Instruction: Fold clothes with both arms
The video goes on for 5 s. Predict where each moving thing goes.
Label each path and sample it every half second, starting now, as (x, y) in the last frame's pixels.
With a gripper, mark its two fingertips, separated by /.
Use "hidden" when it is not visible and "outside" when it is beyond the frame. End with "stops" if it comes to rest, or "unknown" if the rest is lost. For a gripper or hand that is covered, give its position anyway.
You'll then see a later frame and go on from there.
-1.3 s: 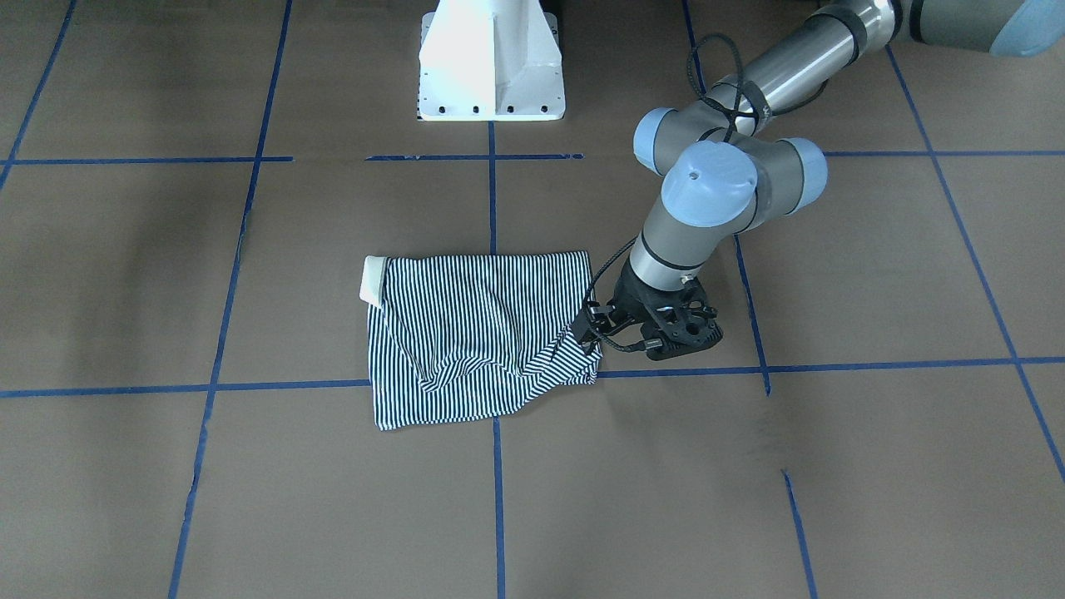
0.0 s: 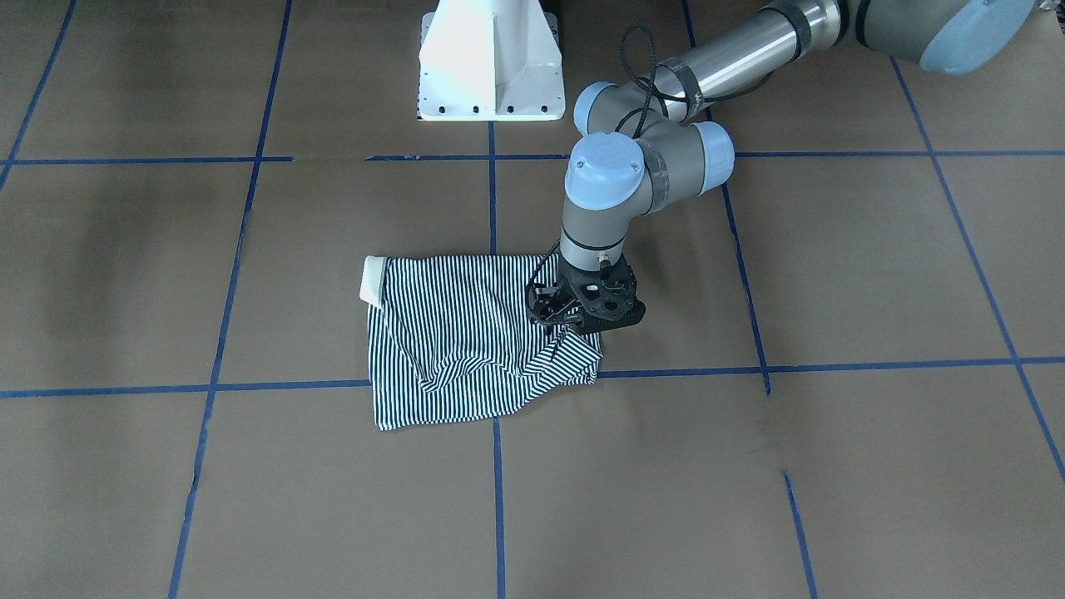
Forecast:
robot's left gripper: (602, 320)/(546, 331) (615, 354)/(557, 364) (665, 413)/(604, 424) (767, 440)/(697, 445) outside/(975, 382) outside outside outside outside outside outside

